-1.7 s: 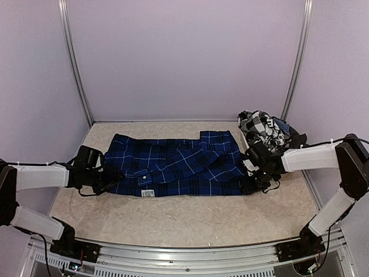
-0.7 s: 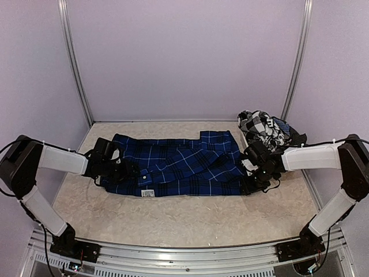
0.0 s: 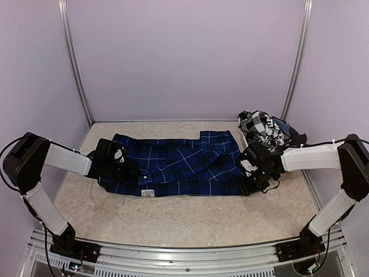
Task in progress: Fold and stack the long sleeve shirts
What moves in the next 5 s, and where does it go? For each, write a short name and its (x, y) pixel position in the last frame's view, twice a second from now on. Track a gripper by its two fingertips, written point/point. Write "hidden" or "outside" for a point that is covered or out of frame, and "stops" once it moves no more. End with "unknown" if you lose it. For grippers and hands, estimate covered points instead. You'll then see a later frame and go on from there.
blue plaid long sleeve shirt: (176, 166) (176, 166) (176, 166) (176, 166) (176, 166) (176, 166) (176, 166) (176, 168) (176, 173) (175, 182) (177, 185)
robot's left gripper: (140, 173)/(141, 172) (128, 164)/(128, 164) (119, 170)/(119, 170) (120, 175)/(120, 175) (117, 172)/(117, 172) (112, 174)/(116, 171) (123, 158)/(132, 153) (132, 175)/(143, 170) (128, 190)/(140, 185) (118, 197)/(132, 190) (114, 169)/(130, 158)
robot's right gripper: (240, 193)/(249, 190) (239, 186)/(250, 182) (241, 184)/(252, 180) (242, 182)/(253, 178) (234, 174)/(244, 170) (215, 167)/(223, 164) (217, 176)/(226, 172) (226, 184)/(237, 179) (226, 192)/(237, 188) (231, 210)/(243, 205) (226, 172)/(241, 167)

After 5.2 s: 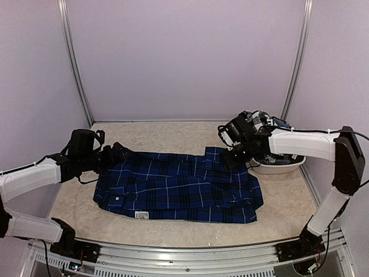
blue plaid long sleeve shirt: (178, 186) (178, 186) (178, 186) (178, 186) (179, 185) (182, 182) (185, 180) (185, 179) (185, 179) stops
robot's left gripper: (114, 163)/(129, 152) (116, 163)/(131, 153) (118, 164)/(133, 154) (118, 164)/(133, 154) (112, 162)/(126, 151) (117, 155)/(130, 143) (116, 151)/(131, 144) (128, 128)/(143, 136) (135, 146)/(141, 160) (138, 151)/(140, 160) (138, 156)/(138, 156)
robot's right gripper: (221, 164)/(234, 158) (209, 171)/(219, 163) (212, 169)/(216, 166) (215, 161)/(215, 161) (228, 146)/(228, 146) (243, 120)/(243, 120) (257, 108)/(257, 108) (256, 110)/(256, 110) (257, 111)/(257, 111) (258, 111)/(258, 111) (264, 103)/(264, 103)

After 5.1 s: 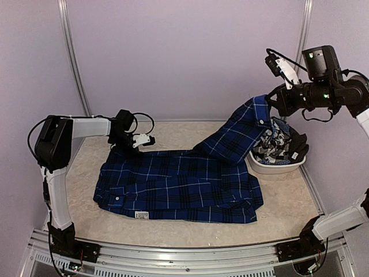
blue plaid long sleeve shirt: (187, 177) (190, 179) (193, 182) (192, 185) (189, 185) (186, 187) (182, 189) (180, 191) stops
robot's left gripper: (138, 156)/(138, 156) (136, 158)/(136, 158) (132, 166)/(132, 167) (130, 174)/(130, 176) (127, 180)/(129, 187) (127, 166)/(131, 175) (146, 141)/(150, 150) (172, 142)/(177, 162) (183, 150)/(190, 174) (173, 138)/(185, 160) (186, 146)/(191, 170)
robot's right gripper: (266, 100)/(266, 100) (272, 108)/(272, 108) (284, 121)/(284, 121) (281, 137)/(281, 137) (272, 133)/(272, 133) (255, 134)/(255, 134) (222, 147)/(222, 147) (210, 151)/(210, 151) (211, 158)/(211, 158) stops

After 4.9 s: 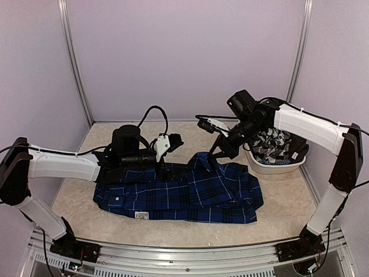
robot's left gripper: (183, 145)/(190, 170) (198, 147)/(200, 167) (205, 152)/(205, 162) (205, 157)/(205, 161) (200, 151)/(200, 151) (170, 132)/(170, 132) (145, 140)/(145, 140) (137, 140)/(137, 140) (133, 144)/(133, 144) (126, 158)/(130, 158) (118, 160)/(129, 159)
robot's right gripper: (209, 157)/(209, 157) (208, 160)/(208, 160) (208, 161)/(208, 161) (209, 160)/(209, 160) (217, 147)/(223, 139) (230, 141)/(240, 134) (227, 156)/(237, 152) (229, 177)/(238, 174) (231, 180)/(241, 176) (231, 168)/(241, 164) (231, 168)/(242, 164)

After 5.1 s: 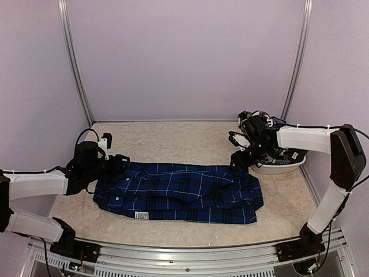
blue plaid long sleeve shirt: (178, 192) (178, 192) (178, 192) (178, 192) (178, 192) (178, 192) (178, 192) (180, 193) (180, 193) (175, 190) (168, 183)
robot's left gripper: (118, 160)/(129, 159) (119, 174)/(128, 171) (120, 182)/(127, 180) (125, 181)/(125, 181) (117, 161)/(117, 161) (115, 169)/(116, 168) (110, 164)/(124, 160) (126, 171)/(141, 169) (119, 167)/(136, 163) (103, 152)/(121, 145) (101, 151)/(118, 145)
robot's right gripper: (231, 168)/(242, 164) (230, 168)/(241, 164) (230, 170)/(240, 166) (229, 171)/(239, 167) (230, 171)/(241, 167) (231, 171)/(241, 167) (227, 170)/(235, 167) (231, 182)/(238, 179) (235, 181)/(245, 177) (232, 185)/(242, 182) (211, 162)/(220, 158)

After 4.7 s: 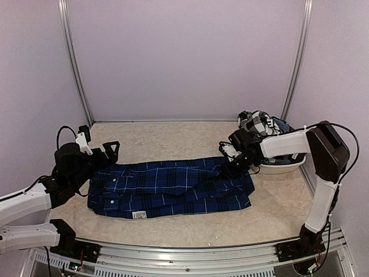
blue plaid long sleeve shirt: (170, 188) (166, 180) (163, 174) (163, 174) (163, 174) (165, 173) (171, 181) (172, 184) (172, 187) (173, 186) (174, 183)
robot's left gripper: (101, 149)/(118, 143) (99, 148)/(115, 141) (98, 147)/(112, 138) (108, 161)/(125, 153) (114, 179)/(131, 171) (117, 187)/(135, 180) (133, 202)/(152, 198) (143, 216)/(163, 218) (138, 196)/(159, 198) (129, 191)/(151, 191) (133, 204)/(154, 204)
robot's right gripper: (222, 177)/(231, 173) (207, 149)/(217, 143) (212, 134)/(226, 126) (217, 140)/(232, 132) (219, 144)/(234, 137) (220, 152)/(236, 146) (222, 149)/(238, 143) (208, 153)/(222, 150) (200, 152)/(213, 150) (194, 139)/(206, 136) (203, 130)/(215, 127)

